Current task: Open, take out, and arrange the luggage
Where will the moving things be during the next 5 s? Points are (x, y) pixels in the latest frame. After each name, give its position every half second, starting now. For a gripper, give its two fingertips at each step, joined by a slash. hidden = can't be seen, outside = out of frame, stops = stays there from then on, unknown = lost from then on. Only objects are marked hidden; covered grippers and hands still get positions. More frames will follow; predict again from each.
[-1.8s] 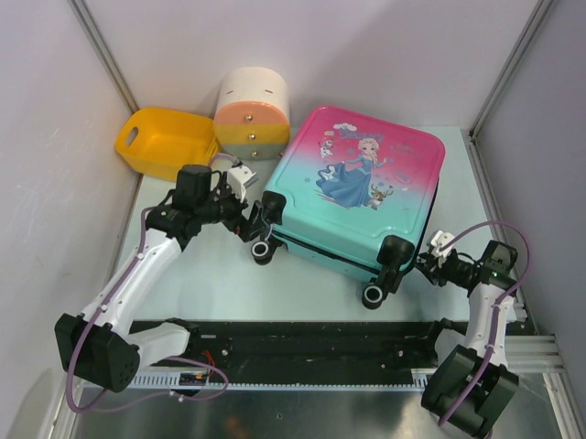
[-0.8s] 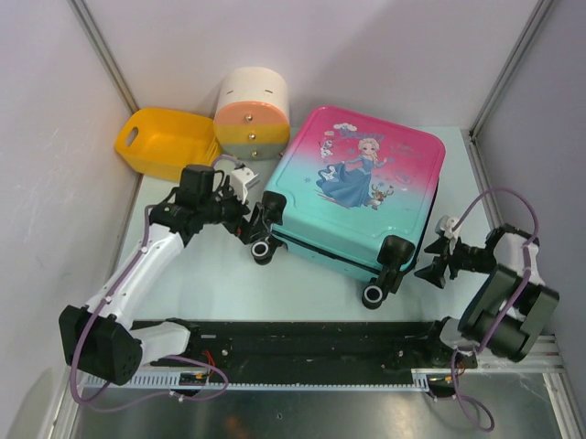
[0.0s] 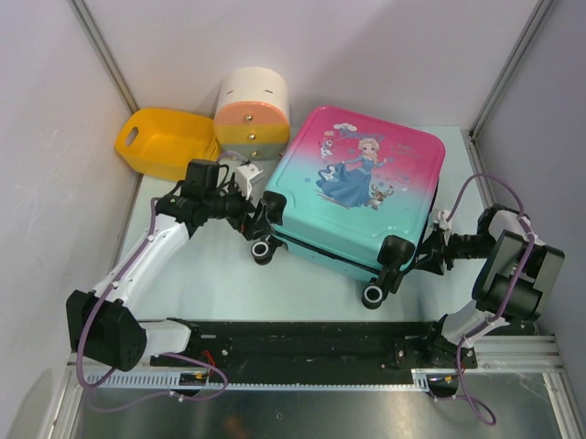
pink and teal suitcase: (353, 196) (353, 196) (353, 196) (353, 196) (353, 196) (352, 195) (351, 195) (350, 195) (348, 194) (345, 193) (339, 197)
robot's left gripper: (256, 211)/(273, 229) (255, 210)/(272, 229) (255, 210)/(272, 229) (254, 209)/(272, 229) (254, 211)/(271, 230) (250, 211)/(268, 229) (247, 212)/(266, 228) (247, 217)/(261, 227) (246, 214)/(259, 224) (233, 200)/(254, 217) (289, 239)/(302, 268)
robot's right gripper: (412, 264)/(414, 252) (419, 259)/(420, 256) (415, 278)/(420, 250) (406, 276)/(414, 257) (417, 258)/(417, 258) (414, 259)/(414, 259) (409, 258)/(409, 258) (412, 257)/(412, 257) (422, 236)/(422, 236) (408, 242)/(408, 242) (380, 263)/(380, 263)

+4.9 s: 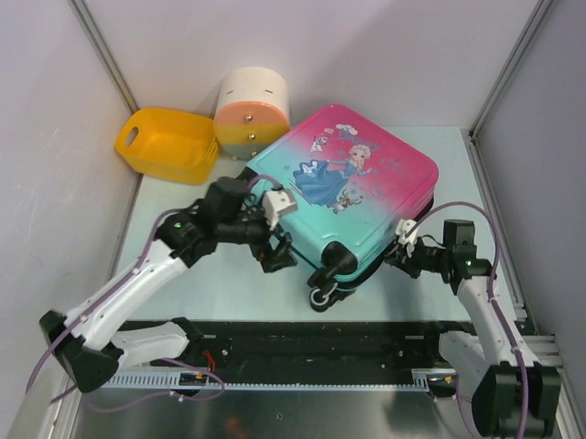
pink and teal suitcase: (340, 197) (335, 199) (334, 199) (332, 198) (331, 198) (331, 198) (328, 201) (323, 204) (320, 204) (320, 204) (315, 207)
robot's left gripper: (284, 232)/(297, 261) (299, 270)/(309, 300) (300, 274)/(308, 293) (277, 266)/(283, 283) (273, 263)/(280, 291) (286, 265)/(294, 288) (278, 269)/(283, 287) (245, 256)/(249, 273) (243, 253)/(245, 271) (245, 239)/(252, 271) (248, 156)/(270, 183)
robot's right gripper: (384, 258)/(384, 258) (367, 271)/(367, 271) (373, 265)/(373, 265) (407, 248)/(407, 248) (406, 249)/(406, 249) (405, 249)/(405, 249) (409, 251)/(409, 251) (420, 243)/(420, 243) (412, 217)/(412, 217) (401, 205)/(401, 205) (398, 215)/(398, 215)

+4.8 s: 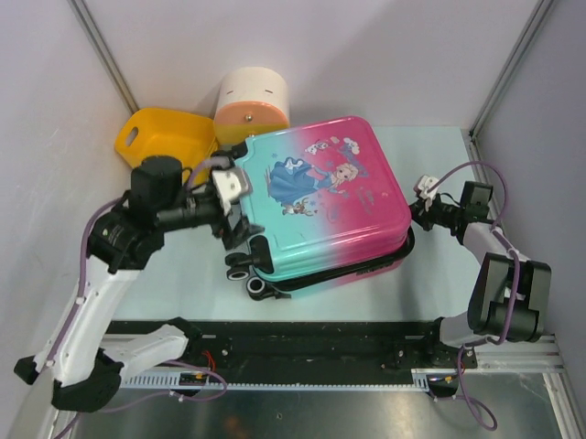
pink and teal suitcase: (320, 204) (303, 214) (290, 227) (289, 227) (290, 227) (290, 227) (305, 228) (327, 227) (322, 225) stops
robot's left gripper: (251, 191)/(266, 226) (267, 105)/(290, 118) (309, 123)/(329, 135) (330, 131)/(341, 138) (324, 133)/(342, 150) (192, 147)/(217, 151) (255, 164)/(272, 169) (286, 149)/(304, 160) (193, 183)/(218, 174) (201, 201)/(221, 182) (218, 199)/(234, 183)
robot's right gripper: (401, 210)/(401, 210) (386, 234)/(386, 234) (367, 265)/(367, 265) (377, 256)/(377, 256) (379, 242)/(379, 242) (381, 243)/(381, 243) (393, 253)/(393, 253) (398, 269)/(398, 269) (384, 273)/(384, 273) (378, 276)/(378, 276) (377, 276)/(377, 276)

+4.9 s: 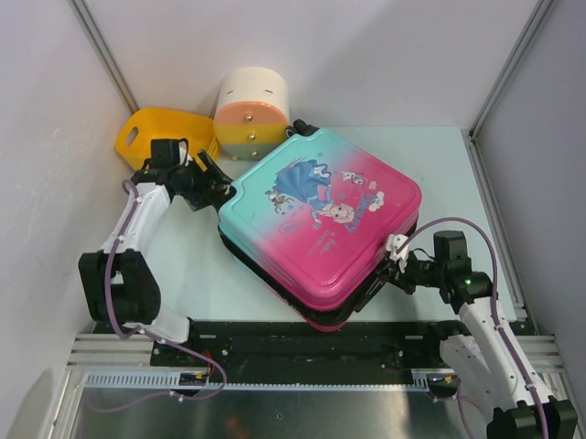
pink and teal suitcase: (320, 225) (318, 225) (313, 225) (313, 225) (312, 223) (311, 222) (309, 227) (307, 233) (306, 235) (305, 233) (306, 230)
robot's left gripper: (216, 200)/(233, 183) (217, 199)/(229, 185) (209, 200)/(220, 186) (211, 196)/(217, 184) (208, 198)/(215, 186) (214, 192)/(223, 181) (212, 184)/(223, 175) (211, 186)/(223, 178) stops
robot's right gripper: (377, 276)/(377, 276) (375, 276)/(375, 276) (372, 276)/(372, 276) (373, 276)/(373, 276) (406, 240)/(406, 240) (403, 231)/(403, 231) (374, 272)/(374, 272) (386, 275)/(386, 275) (412, 244)/(412, 244) (391, 224)/(391, 224) (388, 212)/(390, 207)

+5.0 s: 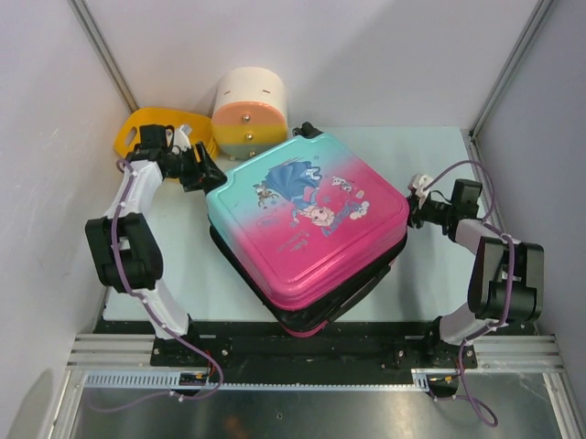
pink and teal suitcase: (306, 230) (316, 233) (337, 239) (354, 242) (354, 242) (354, 242) (356, 243) (357, 243) (360, 239) (380, 211) (382, 204)
robot's left gripper: (214, 186)/(227, 179) (214, 193)/(228, 186) (249, 194)/(263, 188) (271, 187)/(283, 180) (269, 188)/(282, 181) (267, 188)/(279, 180) (228, 173)/(251, 176) (248, 261)/(251, 277) (280, 281)/(283, 295) (306, 238)/(314, 245) (285, 208)/(306, 211)
robot's right gripper: (389, 211)/(393, 204) (435, 201)/(458, 180) (394, 226)/(412, 196) (409, 266)/(425, 233) (444, 250)/(464, 226) (455, 237)/(470, 213) (456, 229)/(478, 205) (449, 222)/(470, 207) (426, 203)/(442, 187) (442, 156)/(467, 142) (454, 156)/(486, 146)

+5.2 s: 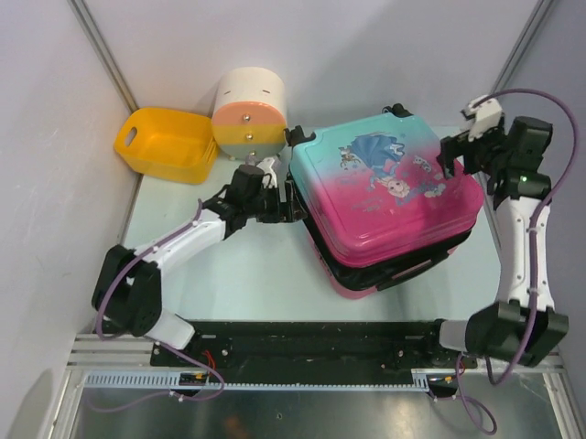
pink and teal suitcase: (383, 201) (383, 201) (385, 199) (385, 199) (385, 199) (391, 198) (397, 190) (403, 183) (404, 181) (415, 174) (428, 165)
robot's left gripper: (283, 214)/(305, 213) (283, 221)/(304, 215) (283, 219)/(303, 212) (281, 213)/(302, 205) (287, 213)/(308, 203) (293, 204)/(316, 196) (306, 174)/(331, 168) (302, 181)/(324, 196) (303, 238)/(322, 252) (333, 234)/(346, 239) (328, 215)/(334, 217)
robot's right gripper: (438, 158)/(471, 142) (369, 240)/(383, 212) (362, 265)/(370, 235) (367, 271)/(374, 238) (359, 293)/(360, 272) (345, 299)/(344, 282) (351, 232)/(360, 215) (419, 182)/(439, 166) (425, 181)/(447, 163) (450, 173)/(474, 157) (483, 153)/(513, 140)

